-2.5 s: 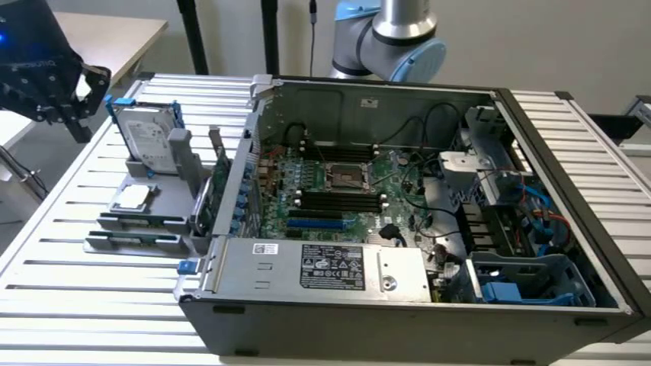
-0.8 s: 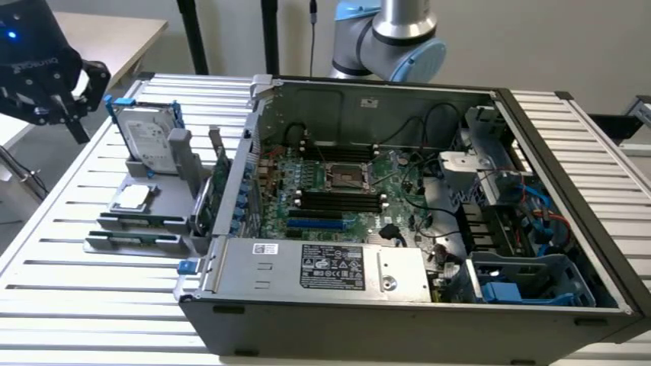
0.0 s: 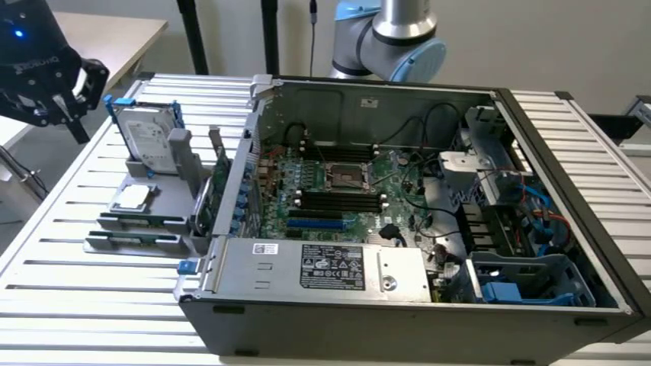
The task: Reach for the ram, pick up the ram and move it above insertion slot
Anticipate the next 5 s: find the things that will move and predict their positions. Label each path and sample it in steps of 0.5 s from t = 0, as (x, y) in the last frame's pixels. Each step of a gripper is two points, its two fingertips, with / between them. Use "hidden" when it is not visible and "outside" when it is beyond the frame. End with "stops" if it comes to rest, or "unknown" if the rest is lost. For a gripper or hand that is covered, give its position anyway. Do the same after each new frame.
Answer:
gripper: (83, 142)/(83, 142) (83, 142)/(82, 143) (82, 143)/(82, 143) (82, 143)/(81, 143) (81, 143)/(81, 143) (81, 143)/(80, 144) (81, 144)/(80, 144) (81, 144)/(80, 144) (81, 144)/(80, 144) (95, 145)/(94, 145) (101, 148)/(101, 149)

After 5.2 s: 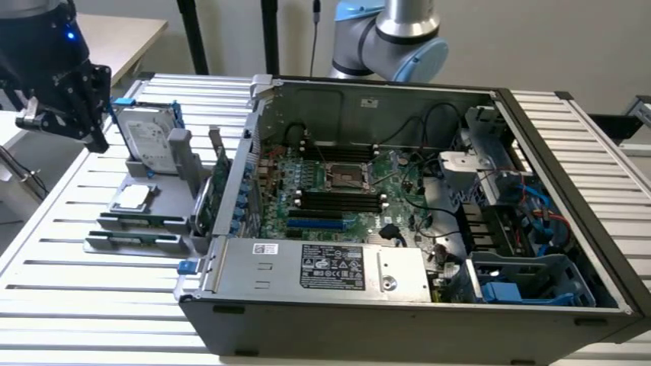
gripper: (101, 152)/(100, 153) (102, 161)/(102, 161) (107, 165)/(107, 166) (112, 169)/(112, 170) (117, 172)/(116, 173) (126, 177)/(125, 177) (128, 183)/(124, 191) (130, 188)/(121, 206) (132, 193)/(123, 212) (134, 198)/(125, 217) (134, 203)/(125, 221)

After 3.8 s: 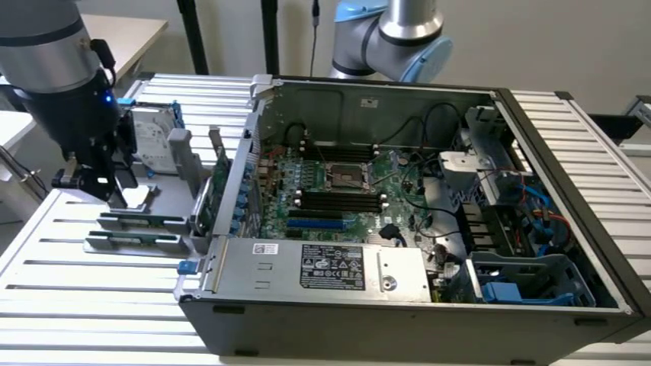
gripper: (131, 191)/(122, 210) (133, 196)/(124, 215) (134, 201)/(125, 220) (133, 205)/(124, 224) (134, 209)/(125, 228) (136, 213)/(127, 231) (138, 217)/(129, 235) (140, 220)/(132, 239) (142, 224)/(134, 242) (144, 227)/(137, 246) (146, 231)/(139, 249)

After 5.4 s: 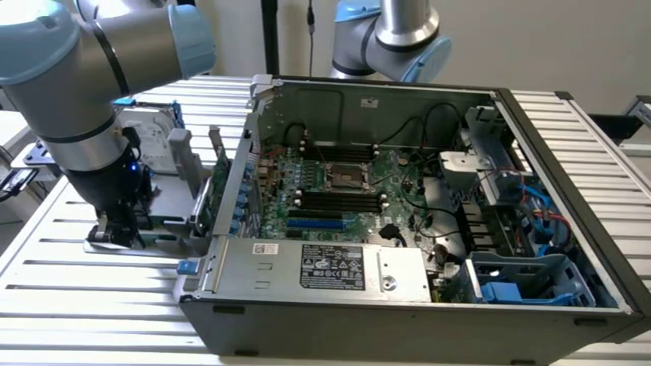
green RAM stick: (134, 241) (134, 241) (134, 241) (134, 241) (134, 241) (134, 240) (134, 240) (134, 239) (134, 236) (132, 231) (127, 222)
gripper: (147, 233)/(140, 251) (147, 233)/(140, 251) (147, 232)/(140, 250) (146, 237)/(142, 247) (145, 238)/(142, 247) (144, 240)/(143, 243) (144, 240)/(143, 242) (144, 240)/(143, 242) (143, 239)/(142, 241) (139, 233)/(138, 235) (135, 225)/(134, 227)

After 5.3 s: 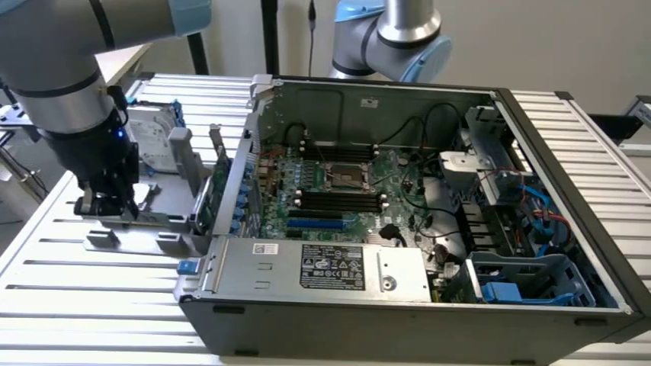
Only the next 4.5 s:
green RAM stick: (124, 217) (123, 206) (123, 195) (124, 184) (125, 171) (128, 157) (131, 144) (136, 132) (144, 123) (163, 118)
gripper: (133, 219)/(132, 221) (133, 209)/(132, 211) (135, 199)/(134, 201) (136, 187)/(135, 189) (137, 175)/(136, 177) (139, 162)/(138, 164) (142, 147)/(141, 149) (151, 135)/(150, 137) (161, 126)/(160, 128) (176, 120)/(175, 122)

